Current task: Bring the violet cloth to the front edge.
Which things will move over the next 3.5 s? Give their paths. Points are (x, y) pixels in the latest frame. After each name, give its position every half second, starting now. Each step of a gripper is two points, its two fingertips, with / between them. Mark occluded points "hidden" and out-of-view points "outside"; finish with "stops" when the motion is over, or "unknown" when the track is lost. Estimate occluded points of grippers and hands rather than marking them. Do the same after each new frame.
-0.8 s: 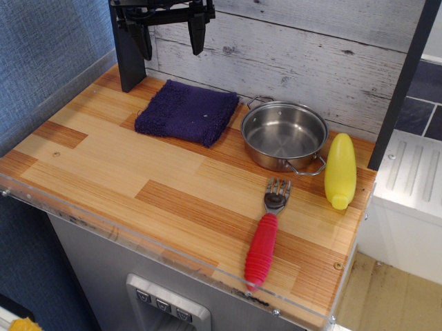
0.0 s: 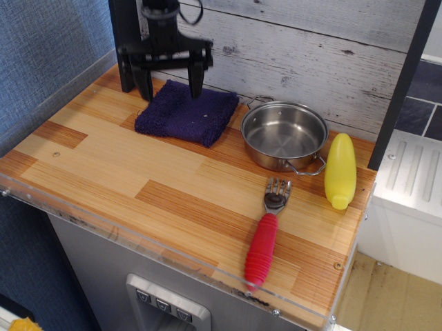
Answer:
violet cloth: (187, 112) (186, 115) (178, 121) (141, 148) (114, 169) (107, 180) stops
black robot gripper: (148, 101)/(195, 97) (148, 122)/(193, 120) (139, 130)/(185, 128) (99, 158)/(150, 157) (67, 184)/(123, 180) (53, 195)/(113, 188) (59, 161)/(120, 150) (66, 126)/(127, 112)

